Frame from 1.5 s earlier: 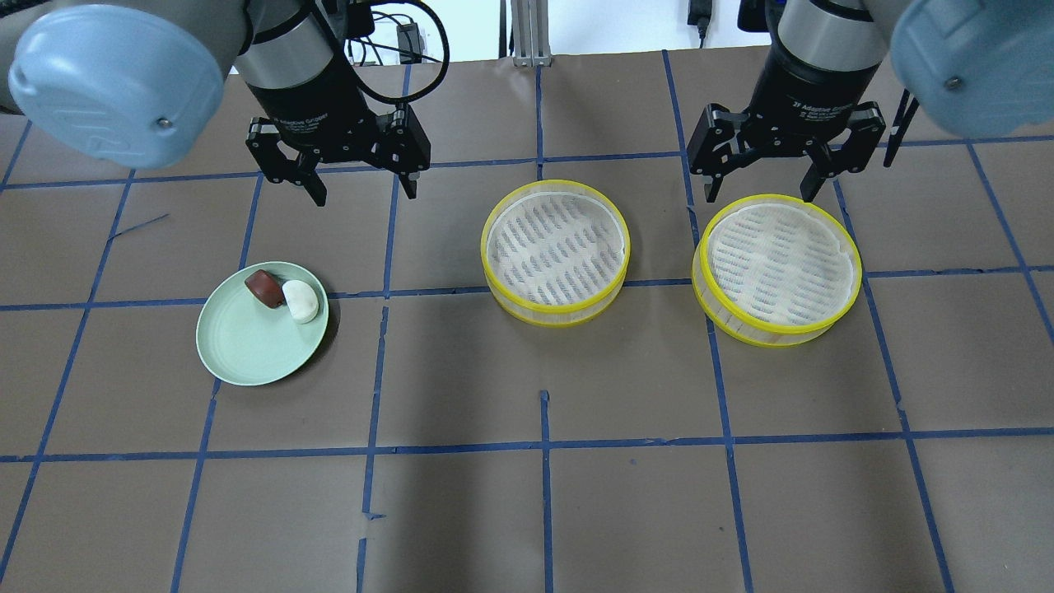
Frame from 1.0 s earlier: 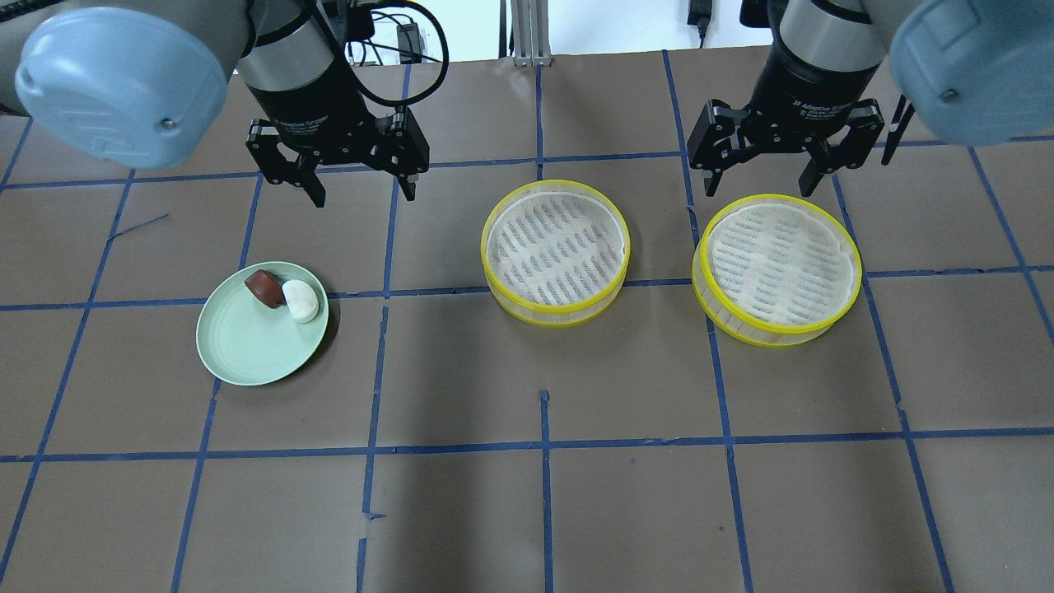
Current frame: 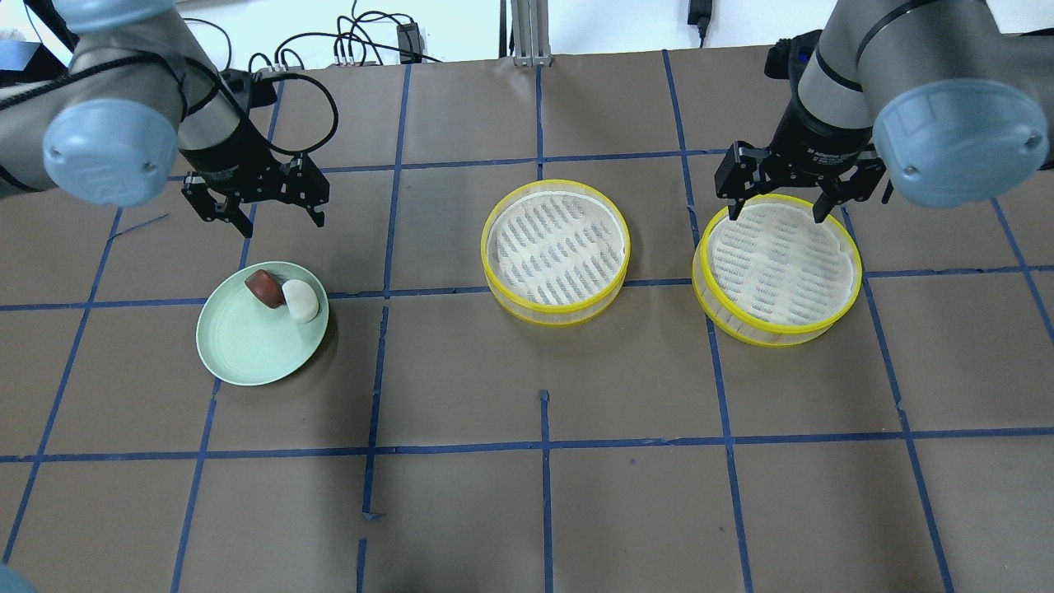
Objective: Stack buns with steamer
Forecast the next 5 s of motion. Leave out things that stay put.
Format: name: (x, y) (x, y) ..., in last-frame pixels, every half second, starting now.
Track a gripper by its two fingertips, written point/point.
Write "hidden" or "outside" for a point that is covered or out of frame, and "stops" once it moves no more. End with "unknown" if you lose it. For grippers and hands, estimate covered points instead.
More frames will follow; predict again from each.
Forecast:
white bun: (300, 300) (300, 300) (300, 300) (299, 299) (312, 267) (410, 221) (490, 219) (501, 242) (510, 258) stops
robot's left gripper: (255, 234)/(321, 223) (259, 273)/(315, 263) (265, 298)/(318, 287) (283, 304)/(316, 296) (295, 270)/(302, 269) (410, 196)/(415, 193) (520, 218)/(524, 216) (532, 242)/(557, 232) (516, 239)/(570, 216) (450, 203)/(510, 181) (332, 217)/(392, 204)
robot's right gripper: (734, 213)/(812, 216) (733, 216)/(810, 219) (732, 215)/(808, 219) (732, 216)/(809, 219) (733, 214)/(809, 217) (744, 211)/(820, 214) (812, 224)/(886, 227) (830, 249)/(896, 250) (833, 251)/(896, 249) (816, 262)/(870, 261) (837, 278)/(862, 275)

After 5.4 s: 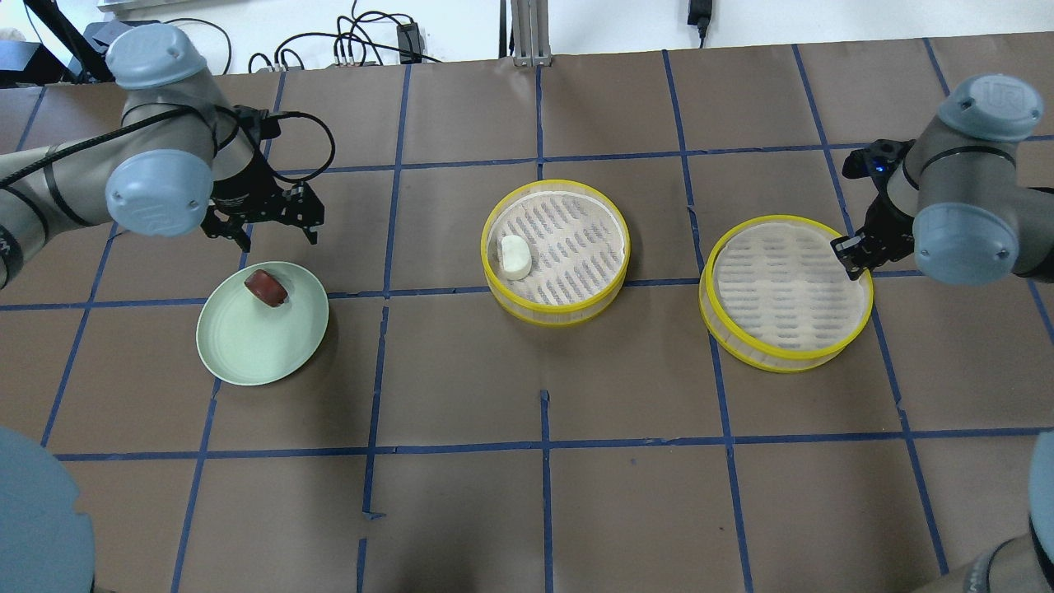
yellow-rimmed steamer basket: (786, 293) (789, 266) (753, 233) (682, 215) (638, 216) (590, 230) (567, 241) (556, 227) stops
robot's left gripper: (252, 249)/(313, 241) (237, 288)/(293, 279) (243, 311)/(291, 297) (261, 300)/(269, 297) (264, 281)/(268, 279) (309, 223)/(312, 222) (367, 186)/(371, 184) stops
robot's right gripper: (852, 273)/(858, 272) (866, 251)/(873, 250) (828, 227)/(835, 227) (756, 212)/(763, 213) (722, 219)/(729, 220) (668, 233)/(674, 234) (646, 242)/(653, 242) (632, 226)/(638, 226) stops

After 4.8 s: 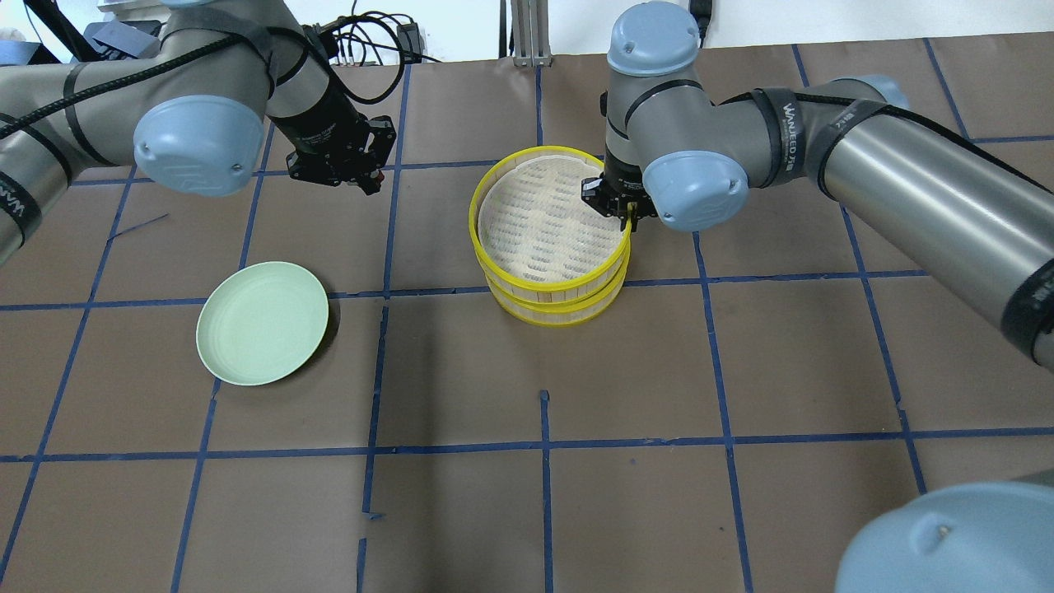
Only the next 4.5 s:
robot's left gripper: (372, 189)/(375, 188) (372, 190)/(375, 189) (372, 190)/(375, 189) (375, 183)/(379, 181) (435, 169)/(438, 168) (543, 215)/(546, 214) (553, 232)/(581, 221) (462, 194)/(528, 166) (265, 184)/(348, 171) (256, 218)/(339, 208)
robot's right gripper: (626, 225)/(632, 225) (630, 227)/(636, 227) (629, 229)/(638, 229) (620, 219)/(653, 220) (703, 186)/(777, 190) (749, 172)/(834, 179) (739, 175)/(824, 182) (729, 177)/(814, 183) (715, 186)/(799, 188) (712, 185)/(797, 186)

